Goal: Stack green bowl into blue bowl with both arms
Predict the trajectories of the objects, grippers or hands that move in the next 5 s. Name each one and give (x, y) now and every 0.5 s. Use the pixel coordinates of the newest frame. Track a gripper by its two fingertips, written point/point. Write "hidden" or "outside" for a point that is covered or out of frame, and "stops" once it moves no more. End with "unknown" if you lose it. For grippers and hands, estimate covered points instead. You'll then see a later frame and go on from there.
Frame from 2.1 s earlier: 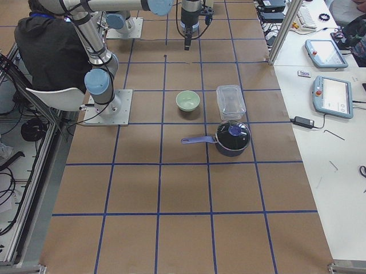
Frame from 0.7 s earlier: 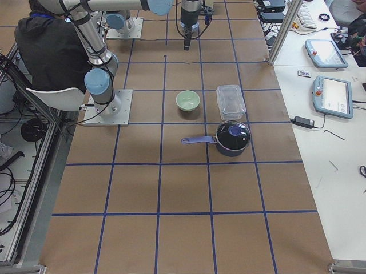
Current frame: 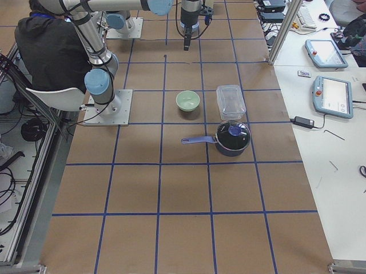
blue bowl: (189, 26) (189, 26) (189, 26) (189, 26) (189, 26) (189, 26) (191, 28) (196, 34) (197, 42) (191, 54) hidden
right gripper: (186, 51)/(186, 47) (186, 52)/(187, 48) (187, 53)/(187, 49) (191, 68)/(192, 64) (197, 87)/(197, 84) (198, 103)/(198, 99) (194, 112)/(195, 107) (190, 112)/(191, 108) (187, 113)/(188, 109) (185, 112)/(185, 110) (188, 109)/(188, 106)
left gripper: outside outside outside outside outside (189, 23)/(189, 20) (190, 25)/(190, 23) (194, 31)/(194, 29) (195, 39)/(195, 37) (189, 50)/(189, 48) (190, 49)/(190, 47)

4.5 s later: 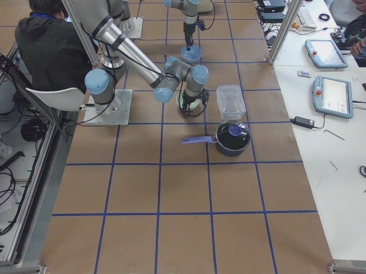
green bowl: (188, 101) (189, 97) (190, 93) (192, 87) (197, 72) (196, 57) (193, 53) (191, 54) (190, 57) stops
right gripper: (185, 112)/(185, 110) (188, 108)/(188, 106) (191, 105)/(191, 103) (194, 99)/(194, 97) (195, 83)/(196, 81) (193, 65)/(193, 64) (190, 61)/(191, 59) (189, 61)/(190, 59) (189, 63)/(190, 60) (197, 61)/(198, 58) (204, 58)/(205, 55)
left gripper: (189, 50)/(189, 49) (190, 49)/(190, 46) (192, 47)/(192, 44) (194, 40)/(194, 37) (199, 10)/(199, 7) outside outside outside outside outside outside

